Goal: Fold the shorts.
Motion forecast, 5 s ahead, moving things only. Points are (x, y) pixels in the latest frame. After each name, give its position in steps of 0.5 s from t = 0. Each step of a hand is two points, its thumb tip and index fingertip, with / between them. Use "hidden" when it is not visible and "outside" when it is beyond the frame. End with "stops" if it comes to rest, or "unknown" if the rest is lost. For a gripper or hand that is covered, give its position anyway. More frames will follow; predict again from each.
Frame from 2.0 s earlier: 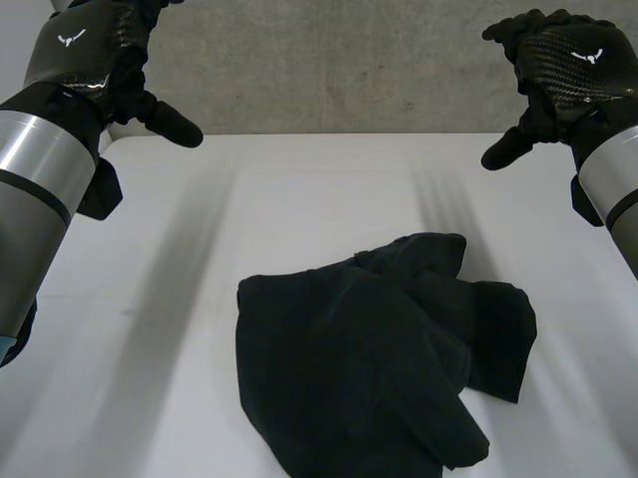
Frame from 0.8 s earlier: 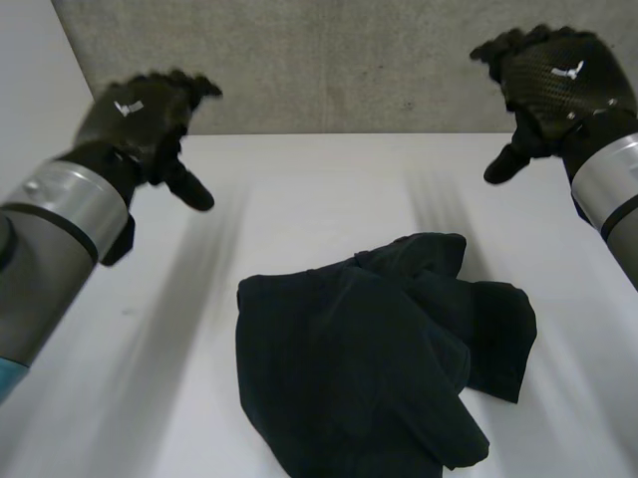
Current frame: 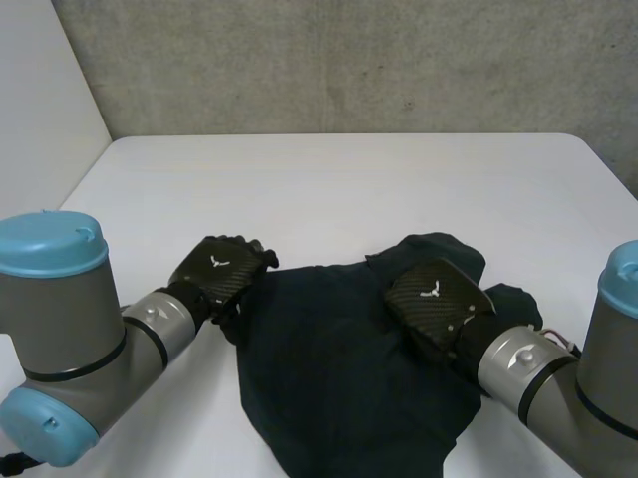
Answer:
dark green shorts: (373, 354) (379, 340) (381, 345) (366, 350) (338, 327) (331, 323) (330, 322) (323, 312) (318, 277) (336, 201) (332, 119)
left robot hand: (239, 341)/(275, 264) (257, 364)/(295, 288) (267, 369)/(304, 300) (305, 346)/(344, 288) (383, 306)/(439, 240) (331, 279)/(391, 162) (255, 301)/(299, 203) (253, 267)/(278, 218) (233, 220)/(260, 179) (239, 161)/(258, 122) (227, 129)/(242, 89)
right robot hand: (416, 355)/(388, 302) (422, 275)/(401, 239) (420, 246)/(402, 179) (441, 253)/(423, 137) (519, 245)/(514, 144) (502, 266)/(464, 176) (427, 294)/(384, 230) (409, 246)/(383, 216) (465, 215)/(437, 181) (461, 163)/(441, 131) (469, 122)/(450, 85)

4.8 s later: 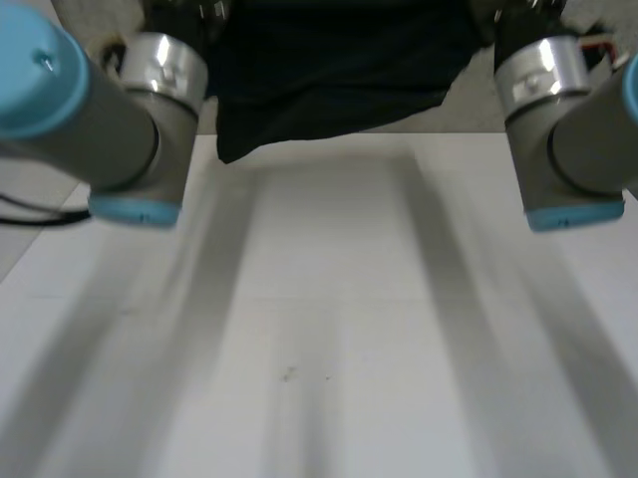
dark green shorts: (335, 61) (328, 207) (325, 238) (310, 203) (321, 228) (334, 266) (333, 276) (333, 290) (332, 290) (331, 289) (331, 277)
left robot hand: (214, 40)/(229, 0) (245, 263)/(261, 222) (226, 304)/(239, 265) (170, 206)/(186, 168) (121, 101)/(142, 62) (166, 100)/(186, 38) (243, 161)/(261, 69) (234, 305)/(263, 212) (233, 420)/(267, 327) (246, 445)/(274, 364) (235, 379)/(256, 311)
right robot hand: (485, 35)/(469, 0) (445, 253)/(421, 213) (439, 307)/(415, 262) (462, 231)/(438, 187) (491, 116)/(465, 70) (476, 112)/(451, 51) (447, 186)/(422, 107) (472, 307)/(431, 232) (471, 329)/(439, 279) (469, 318)/(444, 279) (473, 340)/(440, 281)

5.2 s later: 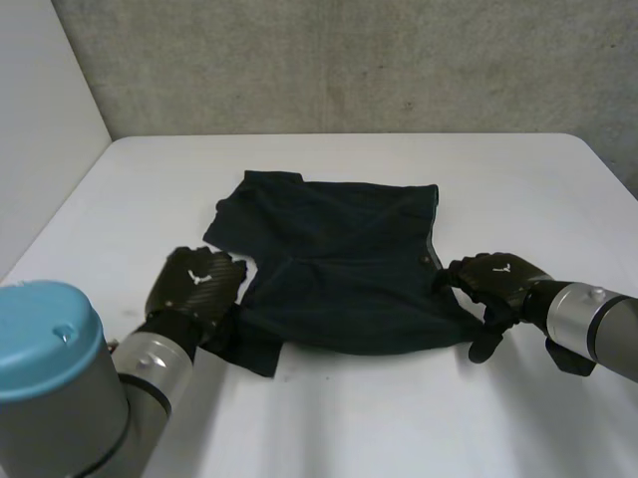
dark green shorts: (331, 270) (329, 264) (338, 282) (344, 271) (333, 205) (330, 230) (332, 315) (324, 317) (315, 319) (308, 322) (305, 325)
left robot hand: (224, 336)/(243, 273) (218, 310)/(237, 261) (207, 337)/(232, 287) (204, 317)/(231, 266) (198, 217)/(215, 175) (187, 269)/(210, 221) (173, 422)/(212, 357) (197, 359)/(228, 307) (220, 296)/(245, 257) (224, 258)/(246, 219) (220, 253)/(248, 199)
right robot hand: (477, 357)/(436, 284) (455, 337)/(430, 287) (478, 338)/(448, 291) (481, 325)/(445, 280) (456, 233)/(425, 195) (459, 274)/(425, 235) (481, 404)/(438, 361) (478, 407)/(434, 363) (475, 410)/(430, 365) (473, 413)/(428, 367) (474, 417)/(427, 369)

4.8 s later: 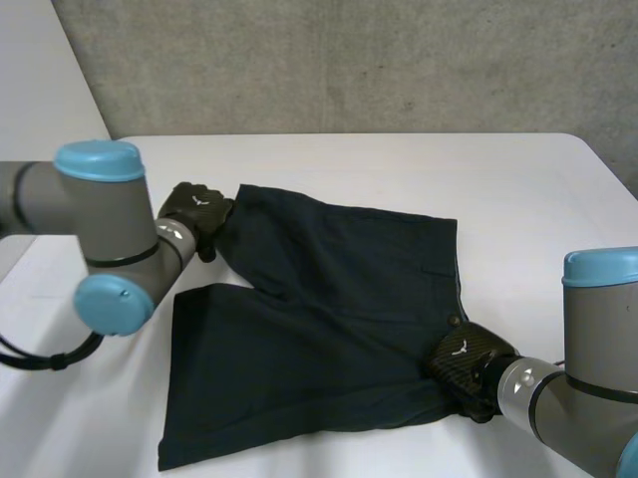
dark green shorts: (305, 325) (305, 325) (304, 325) (305, 325) (305, 325) (322, 307) (328, 313) (350, 292) (362, 280) (358, 280) (382, 283)
left robot hand: (208, 257)/(233, 206) (238, 246)/(269, 188) (229, 257)/(254, 221) (207, 308)/(231, 255) (184, 358)/(207, 290) (203, 454)/(232, 377) (170, 401)/(208, 344) (222, 293)/(248, 248) (246, 258)/(270, 213) (222, 302)/(253, 241) (200, 285)/(233, 205)
right robot hand: (473, 415)/(428, 367) (476, 419)/(427, 371) (476, 419)/(426, 371) (464, 396)/(426, 352) (453, 372)/(427, 332) (464, 343)/(439, 302) (498, 404)/(458, 354) (484, 308)/(453, 270) (477, 291)/(451, 242) (482, 352)/(457, 286) (522, 333)/(497, 289)

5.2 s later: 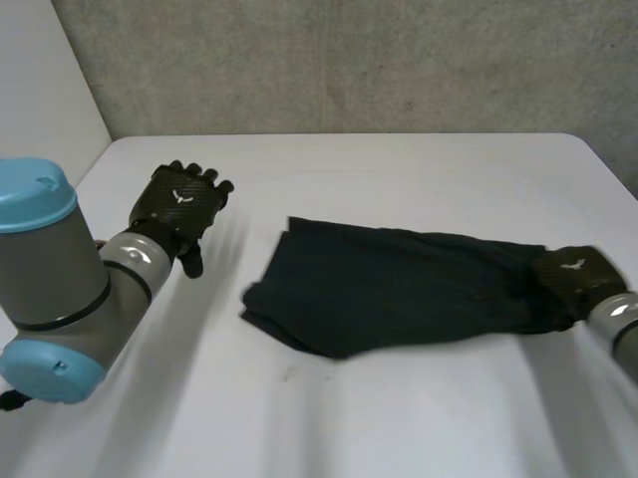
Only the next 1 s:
dark green shorts: (400, 286) (381, 287) (377, 294)
left robot hand: (195, 273)/(229, 186) (208, 259)/(237, 163) (319, 285)/(356, 188)
right robot hand: (548, 321)/(521, 282) (351, 287)/(333, 254) (424, 288)/(404, 218)

